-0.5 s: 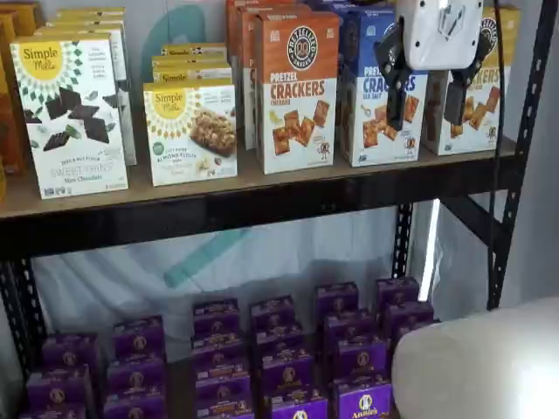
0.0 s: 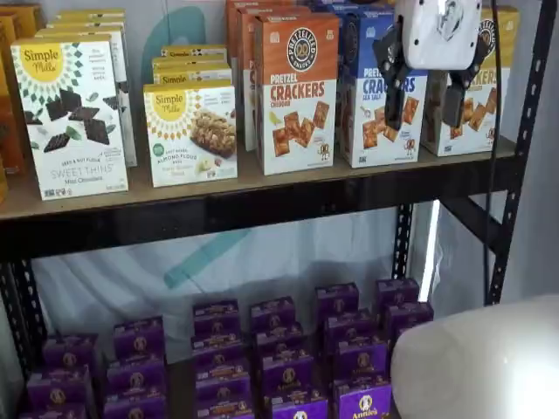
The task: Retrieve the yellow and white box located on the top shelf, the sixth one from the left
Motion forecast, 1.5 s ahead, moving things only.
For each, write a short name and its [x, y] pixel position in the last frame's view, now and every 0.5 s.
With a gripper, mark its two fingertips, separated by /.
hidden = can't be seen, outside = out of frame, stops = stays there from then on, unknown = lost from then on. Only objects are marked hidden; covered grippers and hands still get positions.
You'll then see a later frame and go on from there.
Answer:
white robot gripper with black fingers: [393, 128]/[452, 126] [409, 125]/[462, 117] [421, 106]/[472, 100] [428, 95]/[479, 89]

